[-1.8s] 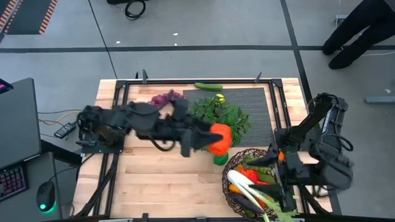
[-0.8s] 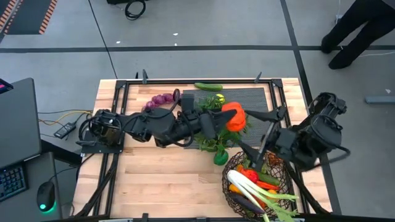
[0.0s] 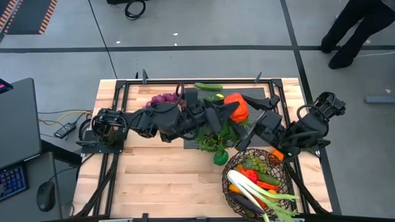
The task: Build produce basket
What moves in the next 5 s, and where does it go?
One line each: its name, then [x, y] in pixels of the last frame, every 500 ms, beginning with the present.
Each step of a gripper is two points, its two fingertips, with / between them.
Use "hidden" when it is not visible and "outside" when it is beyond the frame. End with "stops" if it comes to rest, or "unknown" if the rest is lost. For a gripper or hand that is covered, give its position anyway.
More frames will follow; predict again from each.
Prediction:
orange toy pumpkin: [236, 108] [238, 107] [250, 112] [269, 145] [264, 162] [260, 139] [235, 138] [256, 159] [258, 181] [241, 189] [233, 190]
robot's left gripper: [230, 102]/[237, 105] [229, 101]/[236, 105] [215, 92]/[223, 101] [195, 76]/[201, 86] [194, 75]/[200, 86] [192, 72]/[199, 83] [186, 68]/[192, 80] [184, 72]/[190, 84] [184, 72]/[190, 85] [171, 80]/[182, 88] [156, 86]/[168, 93]
robot's right gripper: [224, 111]/[240, 93] [225, 112]/[240, 94] [237, 115]/[252, 97] [260, 155]/[268, 134] [256, 171]/[261, 151] [252, 150]/[256, 126] [233, 153]/[227, 129] [264, 183]/[257, 166] [276, 190]/[277, 173] [274, 192]/[280, 175] [271, 190]/[279, 176]

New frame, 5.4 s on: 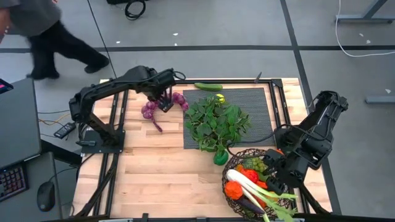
robot's left gripper: [155, 96]/[164, 104] [181, 96]/[186, 106] [193, 97]/[196, 106] [195, 106]/[197, 114] [198, 106]/[200, 115] [198, 107]/[199, 115] [193, 109]/[193, 110] [195, 108]/[195, 111] [202, 105]/[197, 115] [207, 109]/[203, 119] [205, 115]/[202, 124]
robot's right gripper: [268, 191]/[276, 178] [266, 192]/[275, 179] [256, 186]/[267, 179] [250, 192]/[261, 185] [240, 210]/[251, 203] [237, 217]/[248, 209] outside/[253, 212] [243, 220]/[253, 209] [242, 220]/[253, 211] [240, 219]/[251, 210] [239, 220]/[250, 212]

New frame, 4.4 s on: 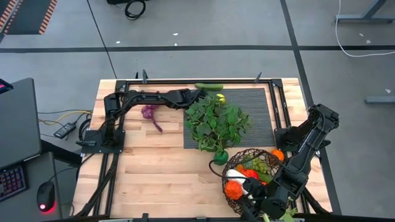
purple eggplant: hidden hidden hidden hidden hidden hidden hidden [195, 93] [189, 95] [208, 124] [232, 155]
robot's left gripper: [207, 109]/[203, 118] [204, 116]/[200, 125] [198, 109]/[206, 112] [201, 113]/[209, 114] [203, 115]/[212, 115] [206, 117]/[210, 117] [206, 113]/[209, 113] [190, 90]/[193, 90] [188, 88]/[189, 89] [214, 129]/[213, 134] [241, 158]/[239, 165]
robot's right gripper: [241, 220]/[252, 211] [239, 220]/[250, 212] [239, 218]/[250, 209] outside/[250, 214] outside/[252, 215] outside/[254, 216] [243, 217]/[250, 207] [250, 218]/[255, 206] outside/[271, 208] outside/[284, 208] outside/[305, 221]

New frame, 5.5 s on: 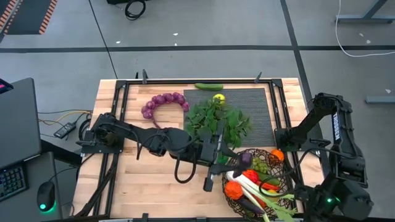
purple eggplant: [243, 164] hidden hidden hidden hidden hidden hidden hidden [209, 153] stops
leafy green plant: [218, 126] [218, 126] [218, 126] [218, 126] [217, 126] [214, 123] [211, 122] [212, 126] stops
robot's left gripper: [247, 159]/[245, 166] [258, 166]/[256, 176] [257, 155]/[256, 176] [234, 138]/[230, 161] [207, 106]/[208, 127] [196, 100]/[197, 120] [197, 103]/[198, 124] [197, 104]/[199, 125] [197, 105]/[199, 126] [199, 108]/[202, 127] [200, 105]/[203, 124]
robot's right gripper: outside outside outside [286, 220]/[287, 207] [234, 176]/[241, 163] [213, 162]/[224, 151] [208, 154]/[220, 146] [212, 164]/[221, 152] [225, 175]/[225, 159] [216, 168]/[213, 154] [209, 166]/[206, 152]

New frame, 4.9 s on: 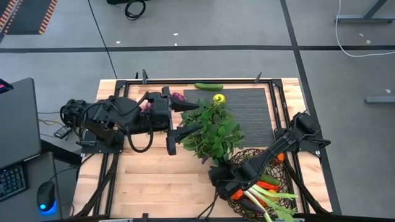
purple eggplant: [209, 153] [209, 153] [209, 154] [209, 155] [211, 158] [233, 183] hidden hidden hidden hidden hidden
robot's left gripper: [200, 106]/[203, 125] [200, 105]/[203, 124] [200, 105]/[203, 124] [200, 105]/[203, 124] [200, 105]/[203, 124] [200, 105]/[203, 124] [200, 105]/[203, 124] [200, 106]/[203, 125] [193, 117]/[198, 131] [161, 117]/[169, 123] [164, 134]/[169, 137]
robot's right gripper: [211, 166]/[208, 152] [207, 164]/[204, 150] [207, 166]/[203, 153] [206, 162]/[204, 154] [203, 160]/[203, 159] [221, 171]/[221, 170] [248, 189]/[248, 186] [248, 194]/[251, 184] [246, 189]/[251, 180] [247, 185]/[253, 178] [251, 177]/[256, 172]

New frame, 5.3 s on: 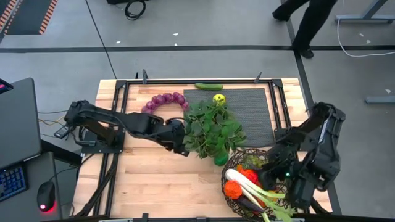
leafy green plant: [214, 129] [214, 126] [210, 128] [211, 128] [211, 129] [211, 129] [212, 129] [216, 130] [218, 125] [217, 117] [216, 110]
robot's left gripper: [182, 147]/[187, 149] [183, 137]/[190, 138] [192, 136]/[198, 134] [194, 135]/[200, 132] [194, 134]/[200, 132] [195, 140]/[200, 139] [198, 141]/[203, 140] [199, 140]/[203, 139] [201, 139]/[203, 138] [199, 132]/[201, 131] [193, 122]/[196, 122]
robot's right gripper: [256, 171]/[261, 167] [260, 160]/[266, 155] [253, 144]/[260, 141] [235, 146]/[241, 146] [225, 138]/[232, 137] [219, 143]/[225, 141] [218, 144]/[223, 142] [219, 142]/[221, 141] [220, 139]/[220, 139] [217, 132]/[218, 132] [212, 124]/[212, 124]

